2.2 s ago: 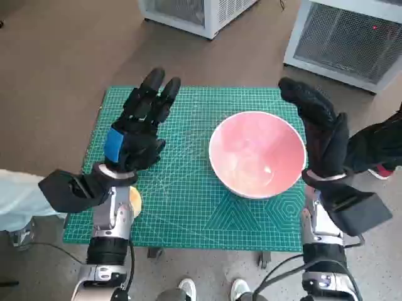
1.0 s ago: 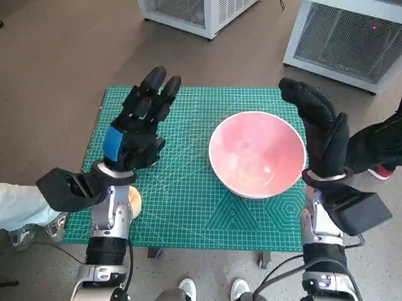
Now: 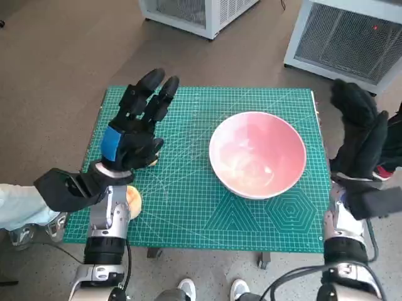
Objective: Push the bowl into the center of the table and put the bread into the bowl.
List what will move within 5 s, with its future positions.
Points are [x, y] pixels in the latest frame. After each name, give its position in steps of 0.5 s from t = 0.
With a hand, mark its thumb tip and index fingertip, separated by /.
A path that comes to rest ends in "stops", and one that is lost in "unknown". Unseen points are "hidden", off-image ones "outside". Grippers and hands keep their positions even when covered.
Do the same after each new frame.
pink bowl: [258, 155] [258, 155] [249, 153] [240, 151] [229, 149] [216, 148] [211, 148] stops
hand on the left: [161, 140]/[175, 78] [161, 139]/[175, 77] [155, 141]/[167, 78] [148, 143]/[159, 78] [142, 145]/[151, 79] [138, 148]/[145, 82] [136, 149]/[142, 83] [142, 147]/[148, 82] [154, 137]/[162, 71] [163, 126]/[175, 54] [156, 127]/[168, 51]
hand on the right: [385, 112]/[337, 82] [381, 112]/[347, 95] [359, 109]/[327, 96] [337, 107]/[307, 97] [317, 103]/[288, 97] [305, 98]/[274, 91] [304, 92]/[273, 86] [320, 82]/[285, 70] [341, 84]/[290, 59] [355, 102]/[287, 63] [358, 110]/[285, 68]

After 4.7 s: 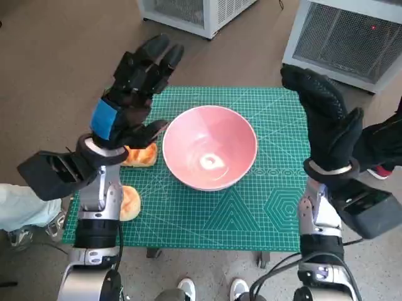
long ridged bread loaf: [134, 153] [134, 153] [134, 153] [134, 153] [134, 153] [134, 154] [133, 154] [131, 154] [123, 106] [156, 86] [192, 118]
hand on the left: [166, 122]/[180, 47] [149, 129]/[161, 53] [134, 140]/[150, 70] [121, 152]/[144, 95] [124, 159]/[146, 112] [130, 163]/[149, 127] [135, 167]/[152, 140] [132, 166]/[150, 141] [123, 122]/[141, 89] [153, 103]/[175, 69] [185, 133]/[213, 107]
hand on the right: [359, 110]/[285, 66] [358, 110]/[285, 69] [356, 111]/[283, 71] [355, 113]/[281, 73] [353, 112]/[280, 73] [353, 111]/[280, 73] [352, 110]/[279, 73] [353, 111]/[279, 75] [352, 112]/[278, 75] stops

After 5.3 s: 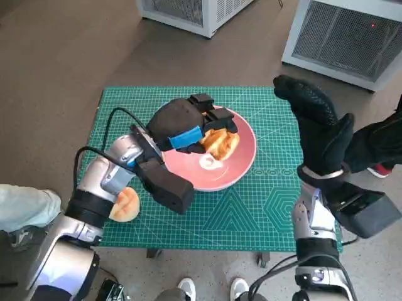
long ridged bread loaf: [213, 138] [207, 156] [207, 159] [206, 162] [209, 159] stops
hand on the left: [205, 150]/[236, 130] [197, 165]/[234, 135] [171, 164]/[208, 122] [144, 163]/[182, 109] [119, 180]/[155, 125] [107, 204]/[142, 150] [110, 212]/[145, 161] [114, 221]/[148, 172] [121, 227]/[154, 184] [126, 224]/[153, 197] [127, 220]/[148, 203]
hand on the right: [351, 115]/[278, 79] [354, 120]/[283, 82] [348, 119]/[279, 83] [342, 119]/[275, 83] [339, 117]/[271, 84] [332, 117]/[265, 85] [334, 116]/[266, 85] [335, 116]/[267, 84] stops

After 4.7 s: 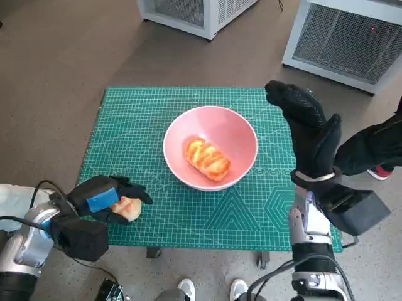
round bread bun: [124, 205] [121, 203] [117, 166] [131, 130] [164, 119] [185, 129] [206, 139] [218, 144] [220, 140] [222, 141] [223, 142]
hand on the left: [128, 222]/[151, 203] [126, 219]/[146, 204] [124, 182]/[141, 166] [140, 148]/[155, 131] [172, 137]/[191, 121] [189, 145]/[215, 121] [206, 153]/[239, 122] [215, 154]/[249, 113] [209, 145]/[234, 91] [197, 132]/[205, 67] [179, 127]/[190, 69]
hand on the right: [337, 115]/[269, 83] [337, 115]/[269, 84] [336, 116]/[269, 85] [339, 116]/[271, 85] [342, 117]/[275, 85] [346, 121]/[279, 88] [350, 126]/[283, 91] [352, 128]/[285, 93] [352, 126]/[284, 92] [352, 120]/[284, 85] [352, 114]/[282, 79]

